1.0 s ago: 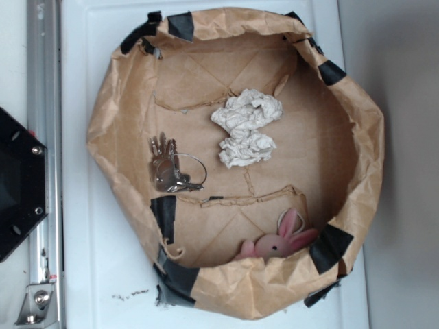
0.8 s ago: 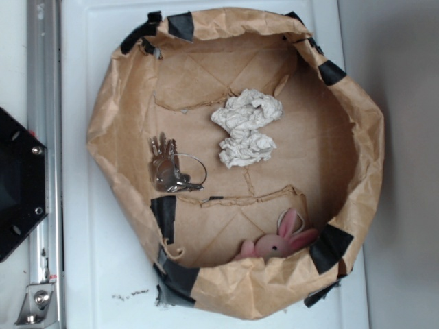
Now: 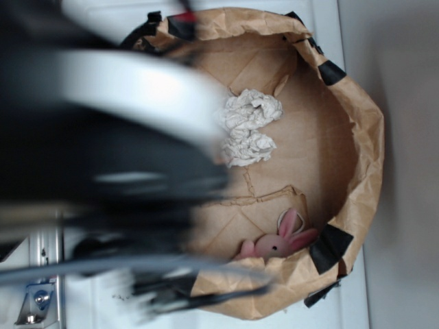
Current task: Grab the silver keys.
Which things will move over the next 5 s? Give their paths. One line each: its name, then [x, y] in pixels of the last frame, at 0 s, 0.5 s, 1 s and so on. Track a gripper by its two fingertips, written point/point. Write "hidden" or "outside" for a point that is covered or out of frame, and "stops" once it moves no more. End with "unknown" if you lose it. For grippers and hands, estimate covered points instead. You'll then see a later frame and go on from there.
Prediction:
robot's right gripper: [129, 133]/[141, 231] [204, 102]/[211, 190] [206, 89]/[203, 160] [207, 88]/[203, 156] [207, 88]/[203, 156] [206, 103]/[194, 166] [195, 106]/[190, 162] [198, 99]/[197, 156] [198, 99]/[197, 156] [187, 114]/[183, 170] [181, 122]/[177, 177]

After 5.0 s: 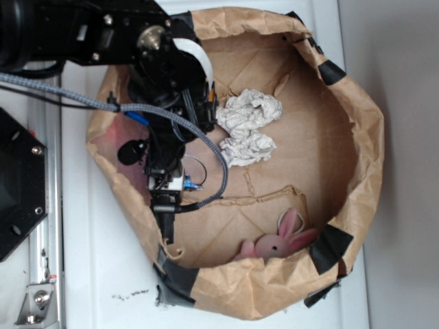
silver keys: [173, 167] [173, 167] [173, 167] [173, 167] [173, 167] [177, 163] hidden [187, 126] [184, 159] [195, 179] [213, 190]
crumpled white paper: [247, 127] [247, 127] [247, 127] [247, 127] [247, 127] [248, 128] [250, 133] [250, 137] stops
robot's right gripper: [181, 122]/[177, 177] [178, 123]/[174, 178] [196, 136]/[192, 189] [195, 154]/[192, 184] [193, 158]/[192, 173] [193, 150]/[193, 166] [195, 89]/[202, 106] [183, 89]/[187, 107] [185, 123]/[187, 145] [200, 135]/[203, 158] [217, 138]/[221, 161]

